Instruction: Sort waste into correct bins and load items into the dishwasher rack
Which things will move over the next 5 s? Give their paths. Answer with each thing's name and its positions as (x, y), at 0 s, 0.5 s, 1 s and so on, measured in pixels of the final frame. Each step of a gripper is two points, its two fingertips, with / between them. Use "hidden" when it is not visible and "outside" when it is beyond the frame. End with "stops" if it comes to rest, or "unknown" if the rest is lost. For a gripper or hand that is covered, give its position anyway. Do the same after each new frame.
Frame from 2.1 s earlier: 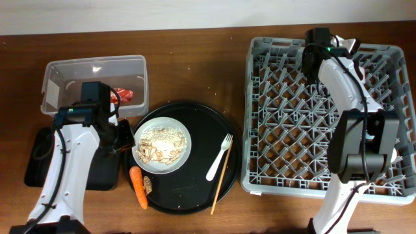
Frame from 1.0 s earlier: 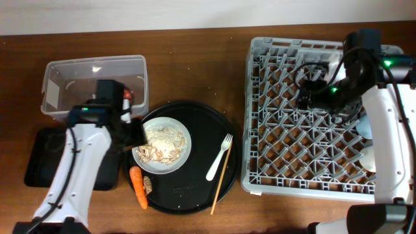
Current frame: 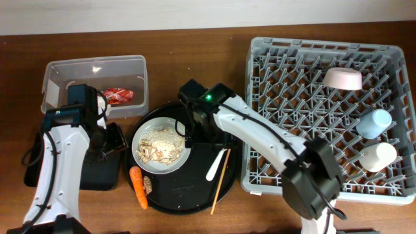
white plastic fork: (220, 157) (220, 157) (218, 157) (215, 157) (230, 140) (241, 135) (246, 142) (251, 149) stops
robot's right gripper: (194, 147)/(224, 147) (199, 153)/(225, 155) (207, 157)/(220, 158) (212, 157)/(214, 157) (215, 140)/(215, 140) (260, 128)/(260, 128) (253, 135)/(269, 137) (213, 141)/(228, 140) (219, 166)/(234, 167) (218, 170)/(230, 171) (216, 173)/(226, 173)

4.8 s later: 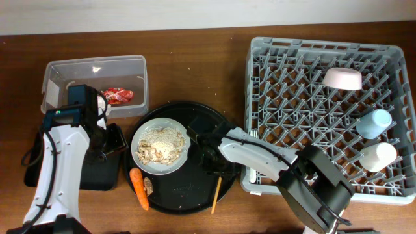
wooden chopstick: (220, 177) (220, 177) (235, 162) (249, 147) (261, 137) (260, 140) stops
robot's left gripper: (104, 158)/(124, 148) (104, 158)/(124, 148) (104, 158)/(124, 149) (104, 158)/(124, 149) (104, 158)/(124, 149) (104, 158)/(124, 149) (134, 142)/(154, 138) (183, 148)/(202, 151) (184, 156)/(198, 158) (187, 157)/(189, 157) (184, 151)/(184, 151)
robot's right gripper: (215, 172)/(226, 172) (219, 173)/(222, 173) (222, 156)/(222, 156) (267, 130)/(267, 130) (254, 128)/(266, 128) (256, 121)/(272, 122) (297, 118)/(319, 124) (316, 120)/(339, 129) stops

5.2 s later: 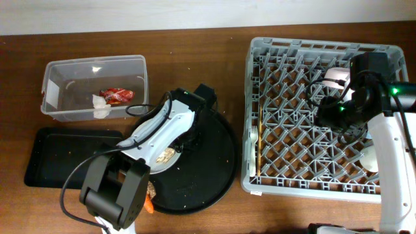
light grey plate: (155, 144) (142, 147) (122, 144) (109, 146) (104, 145) (102, 142) (101, 134) (96, 132) (100, 128) (96, 131) (94, 133)
rice and food scraps: (154, 145) (141, 147) (121, 145) (108, 152) (99, 156) (95, 156) stops
robot's left gripper: (182, 151)/(182, 151) (170, 153)/(170, 153) (149, 140)/(149, 140) (137, 138)/(137, 138) (122, 133)/(122, 133) (116, 128)/(116, 128) (111, 122)/(111, 122) (105, 122)/(105, 122) (101, 123)/(101, 123) (93, 125)/(93, 125) (93, 124)/(93, 124)

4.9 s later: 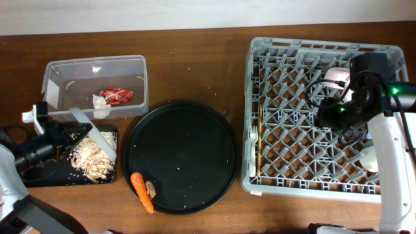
light grey plate: (94, 134) (94, 129) (110, 124) (149, 126) (179, 139) (181, 146) (181, 146) (181, 146) (183, 144) (211, 125) (299, 77)
robot's left gripper: (92, 125)/(92, 125) (92, 124)/(92, 124) (98, 125)/(98, 125) (168, 133)/(168, 133) (201, 149)/(201, 149) (180, 143)/(197, 147) (89, 145)/(117, 136) (89, 148)/(117, 137) stops
robot's right gripper: (316, 122)/(339, 130) (316, 122)/(339, 130) (316, 122)/(339, 130) (316, 123)/(339, 131) (316, 123)/(339, 131) (314, 122)/(341, 131) (242, 125)/(265, 116) (200, 136)/(219, 129) (209, 139)/(210, 139) (230, 109)/(230, 109) (354, 70)/(354, 70)

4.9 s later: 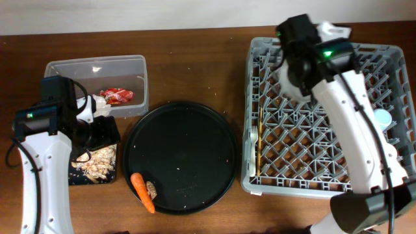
light grey plate: (299, 77) hidden (318, 82) (316, 80) (316, 80) (318, 82) (304, 82) (300, 81) (300, 81) hidden hidden
robot's left gripper: (91, 148)/(120, 137) (91, 148)/(120, 138) (91, 148)/(120, 137) (91, 148)/(120, 137) (91, 147)/(120, 136) (91, 147)/(120, 136) (91, 147)/(120, 136) (91, 148)/(122, 135) (129, 176)/(156, 165) (139, 192)/(167, 182) (138, 193)/(164, 181)
robot's right gripper: (341, 72)/(341, 72) (364, 74)/(365, 74) (343, 82)/(343, 82) (297, 85)/(315, 87) (310, 81)/(328, 85) (356, 78)/(357, 78) (306, 79)/(306, 79) (324, 83)/(335, 86) (292, 97)/(316, 102) (258, 106)/(291, 105) (258, 111)/(290, 109)

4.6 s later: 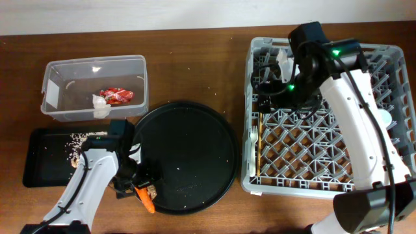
orange carrot: (142, 193) (145, 189) (146, 187) (143, 186) (143, 185) (141, 185) (142, 183) (137, 167) (104, 159) (81, 168) (78, 172)
robot's left gripper: (137, 194)/(164, 183) (139, 185)/(165, 174) (139, 186)/(163, 175) (139, 179)/(156, 172) (141, 172)/(154, 166) (134, 177)/(150, 171) (139, 175)/(147, 172) (136, 163)/(144, 160) (95, 156)/(102, 150) (68, 165)/(75, 158) (68, 171)/(74, 164)

